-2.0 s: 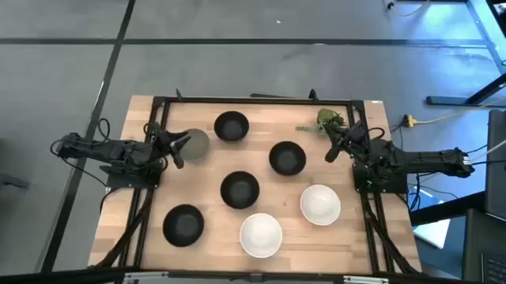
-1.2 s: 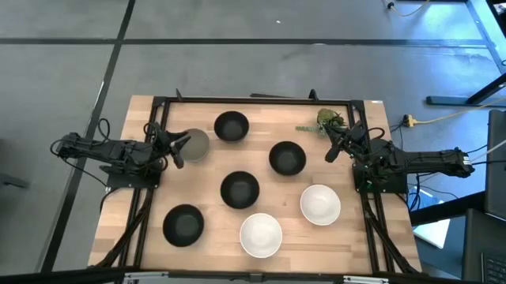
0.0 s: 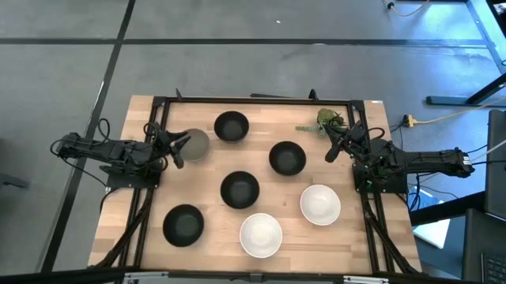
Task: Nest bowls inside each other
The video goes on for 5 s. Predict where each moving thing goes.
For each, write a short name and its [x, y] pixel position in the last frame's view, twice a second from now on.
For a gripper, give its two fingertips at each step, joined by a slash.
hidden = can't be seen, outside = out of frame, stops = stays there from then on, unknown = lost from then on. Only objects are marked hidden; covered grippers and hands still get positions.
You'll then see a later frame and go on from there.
robot's left gripper: [189, 133]/[191, 137] [189, 133]/[191, 137] [189, 133]/[191, 137] [189, 128]/[191, 132] [196, 135]/[197, 139] [200, 138]/[202, 142] [202, 139]/[203, 143] stops
robot's right gripper: [324, 126]/[325, 125] [325, 124]/[326, 123] [327, 122]/[329, 121] [326, 124]/[328, 122] [317, 135]/[323, 126] [319, 132]/[325, 122] [327, 144]/[333, 134] [323, 176]/[328, 167] [333, 185]/[337, 173] [331, 195]/[336, 183] [331, 199]/[335, 187]

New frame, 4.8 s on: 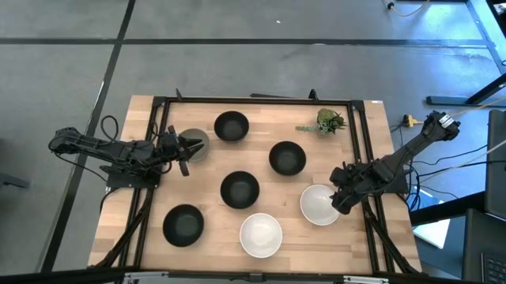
white bowl: [320, 204] [320, 204] [320, 204] [320, 204] [320, 205] [321, 208] [321, 211] [301, 199] [270, 191] [252, 188] [246, 188]
robot's right gripper: [331, 198]/[336, 187] [331, 198]/[336, 187] [331, 197]/[339, 188] [332, 200]/[337, 194] [333, 198]/[334, 197] [334, 199]/[335, 198] [330, 199]/[330, 199] [307, 185]/[308, 184] [270, 172]/[270, 171] [251, 173]/[251, 173] [248, 172]/[248, 172]

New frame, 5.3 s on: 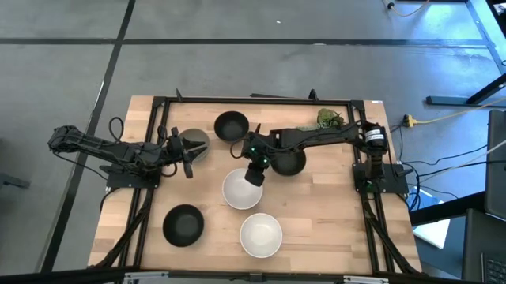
black bowl: [287, 159] [287, 159] [287, 159] [287, 159] [287, 159] [287, 159] [287, 158] [288, 157] [285, 157] [279, 156] [266, 155]
robot's right gripper: [248, 173]/[249, 171] [248, 177]/[250, 171] [248, 169]/[251, 160] [265, 166]/[267, 155] [275, 172]/[278, 162] [275, 174]/[278, 164] [279, 176]/[283, 167] [281, 176]/[284, 170] [281, 175]/[281, 174] [273, 170]/[274, 170] [262, 171]/[262, 171]

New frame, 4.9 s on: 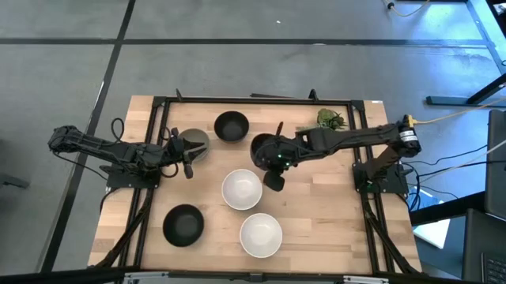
white bowl: [242, 189] [242, 189] [246, 187] hidden hidden hidden hidden hidden hidden hidden [251, 175]
black bowl: [269, 151] [256, 169] [249, 181] [248, 183] [249, 180] [250, 174] stops
robot's right gripper: [264, 170]/[264, 169] [254, 189]/[254, 188] [248, 202]/[248, 202] [248, 207]/[248, 206] [249, 199]/[249, 197] [249, 193]/[249, 190] [249, 196]/[249, 191] [246, 196]/[248, 183] [253, 201]/[254, 188] [262, 219]/[262, 204] [269, 223]/[271, 210]

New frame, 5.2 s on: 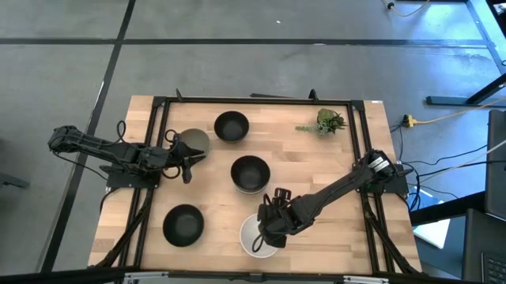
white bowl: [261, 235] [263, 237] [265, 239] [267, 238] [268, 233] [259, 211] [256, 197] [253, 184] [250, 171] stops
robot's right gripper: [270, 224]/[272, 210] [269, 227]/[271, 215] [269, 221]/[270, 218] [270, 220]/[270, 220] [270, 212]/[270, 212] [261, 188]/[261, 188] [253, 154]/[253, 154] [251, 144]/[251, 144] [253, 154]/[253, 154] stops

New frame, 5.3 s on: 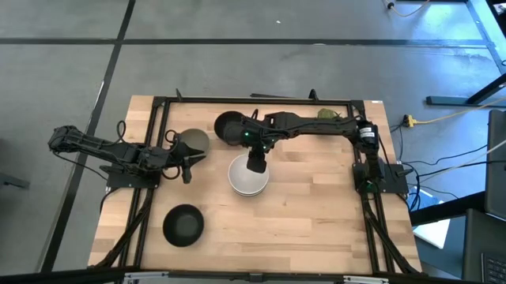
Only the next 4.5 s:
robot's left gripper: [205, 153]/[206, 156] [205, 152]/[206, 156] [204, 149]/[206, 153] [204, 148]/[205, 151] [204, 144]/[206, 148] [204, 133]/[206, 137] [205, 130]/[207, 135] [204, 129]/[209, 139] [205, 133]/[210, 142] [210, 131]/[214, 142]
robot's right gripper: [251, 159]/[253, 153] [243, 138]/[246, 125] [264, 123]/[268, 109] [287, 137]/[291, 126] [293, 143]/[296, 132] stops

